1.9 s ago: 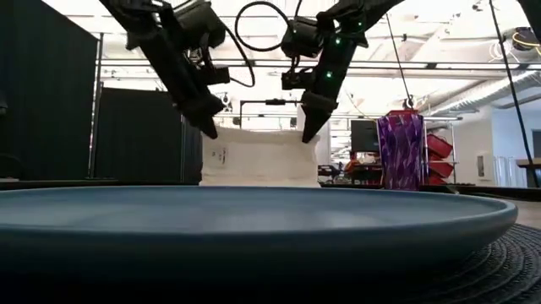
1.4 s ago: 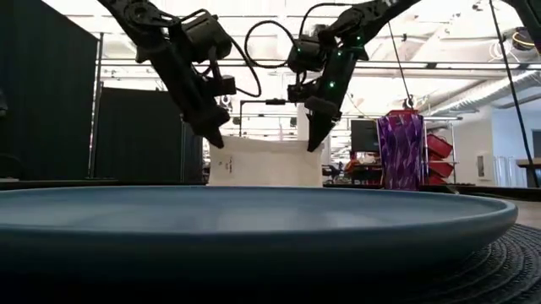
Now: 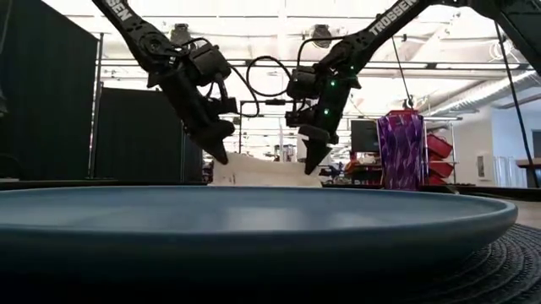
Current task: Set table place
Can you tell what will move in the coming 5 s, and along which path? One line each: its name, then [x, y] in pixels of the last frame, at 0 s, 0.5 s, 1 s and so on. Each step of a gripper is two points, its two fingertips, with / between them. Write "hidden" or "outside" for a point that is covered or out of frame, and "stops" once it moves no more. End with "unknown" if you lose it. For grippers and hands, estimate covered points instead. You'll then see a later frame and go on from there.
white cloth napkin: [266, 176] [265, 182] [265, 184] [265, 184] [265, 184] [265, 184] [262, 182] [260, 188] stops
left gripper: [225, 164]/[227, 162] [221, 185]/[223, 183] [221, 190]/[222, 188] [217, 192]/[219, 190] [216, 192]/[218, 190] [217, 188]/[222, 185] [213, 167]/[218, 165] [210, 171]/[216, 168] [192, 186]/[200, 183] [177, 192]/[190, 189] [166, 162]/[178, 158]
right gripper: [307, 175]/[305, 173] [305, 173]/[303, 171] [304, 173]/[302, 171] [303, 172]/[302, 171] [303, 172]/[302, 171] [304, 173]/[302, 170] [308, 176]/[303, 170] [307, 146]/[301, 143] [320, 153]/[312, 150] [305, 165]/[295, 162] [297, 192]/[290, 189]

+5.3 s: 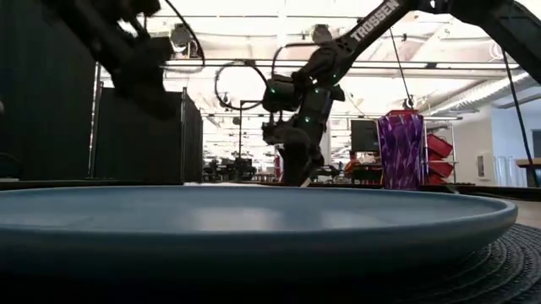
white cloth napkin: [252, 188] [241, 179] [237, 181] [236, 182] [249, 187] [252, 188] stops
blue plate: [232, 230] [254, 248] stops
dark woven placemat: [270, 262] [270, 249] [270, 254] [270, 255] hidden hidden hidden hidden hidden hidden hidden
left gripper: [165, 119]/[175, 115] [182, 69]/[184, 67] [185, 61]/[188, 58] [184, 62]/[187, 59] [190, 83]/[196, 75] [191, 98]/[200, 89] [191, 101]/[201, 94] stops
right gripper: [291, 193]/[283, 190] [285, 190]/[280, 184] [260, 163]/[252, 157] [263, 180]/[254, 174] [268, 192]/[259, 187] [251, 181]/[245, 177] [265, 185]/[257, 182] [282, 193]/[273, 190] [278, 193]/[271, 190] [271, 190]/[268, 187] [267, 188]/[266, 186]

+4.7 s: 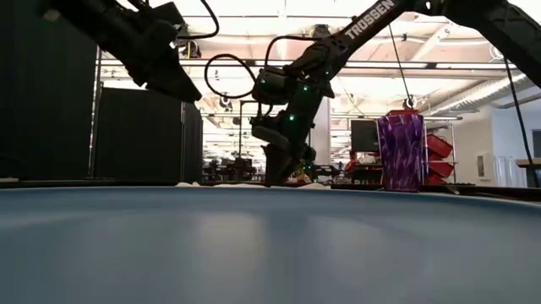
white cloth napkin: [252, 188] [254, 187] [254, 187] [254, 188] [253, 188] [251, 188] [257, 186] [265, 184] [268, 182] [272, 176] [274, 182]
right gripper: [268, 189]/[266, 187] [267, 187]/[265, 185] [267, 187]/[265, 185] [269, 187]/[268, 185] [271, 188]/[270, 186] [273, 192]/[270, 189] [275, 185]/[272, 183] [276, 176]/[274, 174] [278, 172]/[276, 171] [272, 158]/[270, 156] [285, 173]/[284, 172]

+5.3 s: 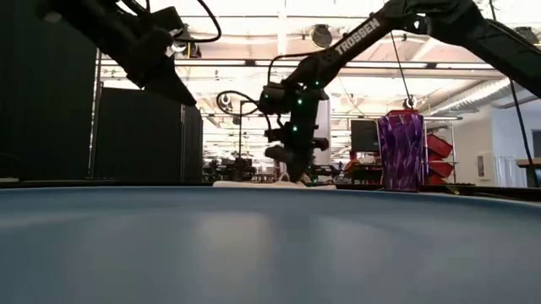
white cloth napkin: [275, 186] [275, 186] [275, 186] [275, 186] [275, 186] [276, 186] [281, 185] [272, 185] [243, 186] stops
left gripper: [193, 106]/[195, 103] [193, 106]/[195, 103] [193, 106]/[195, 103] [193, 106]/[195, 103] [193, 106]/[195, 103] [192, 107]/[195, 104] [191, 109]/[194, 106] [191, 109]/[194, 106] [191, 109]/[194, 106] [185, 111]/[188, 107] [183, 112]/[186, 109]
right gripper: [293, 182]/[292, 181] [289, 182]/[283, 180] [269, 173]/[266, 171] [260, 177]/[258, 175] [242, 182]/[249, 180] [235, 182]/[247, 180] [274, 189]/[280, 186] [256, 190]/[265, 187] [227, 191]/[238, 187] [246, 124]/[245, 122] [321, 148]/[319, 144]

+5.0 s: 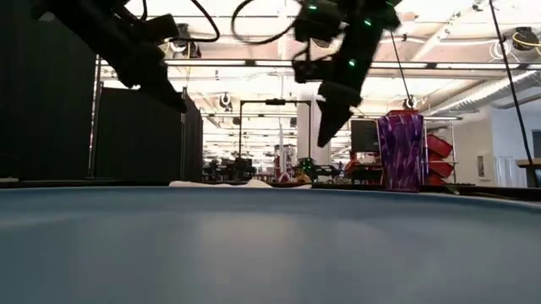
white cloth napkin: [240, 186] [240, 186] [240, 186] [240, 186] [228, 187] stops
left gripper: [183, 112]/[186, 109] [180, 155]/[186, 150] [164, 192]/[178, 188] [162, 194]/[177, 190] [156, 196]/[170, 192] [158, 196]/[171, 192] [158, 196]/[171, 192] [160, 196]/[172, 192] [164, 195]/[174, 191] [173, 192]/[181, 188] [182, 189]/[188, 186]
right gripper: [321, 148]/[319, 144] [299, 167]/[295, 163] [291, 168]/[288, 165] [298, 191]/[293, 187] [285, 194]/[280, 190] [265, 186]/[262, 181] [278, 175]/[276, 171] [285, 189]/[281, 184] [291, 193]/[286, 189] [289, 190]/[285, 187] [287, 187]/[285, 185]

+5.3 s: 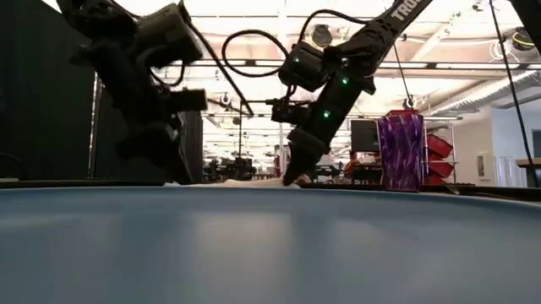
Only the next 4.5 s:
white cloth napkin: [232, 186] [233, 185] [233, 185] [233, 185] [233, 185] [233, 185] [234, 186] [234, 185] [232, 179] [231, 173]
left gripper: [187, 187]/[192, 184] [201, 170]/[206, 166] [213, 162]/[216, 159] [216, 160]/[221, 157] [201, 187]/[208, 183] [186, 197]/[200, 192] [179, 197]/[188, 194] [182, 194]/[186, 191] [183, 178]/[187, 176] [184, 163]/[188, 160]
right gripper: [286, 186]/[284, 183] [285, 185]/[283, 182] [287, 186]/[285, 183] [287, 186]/[285, 183] [287, 186]/[285, 183] [287, 186]/[285, 183] [288, 187]/[286, 184] [289, 185]/[287, 183] [288, 173]/[286, 171] [287, 161]/[285, 160]

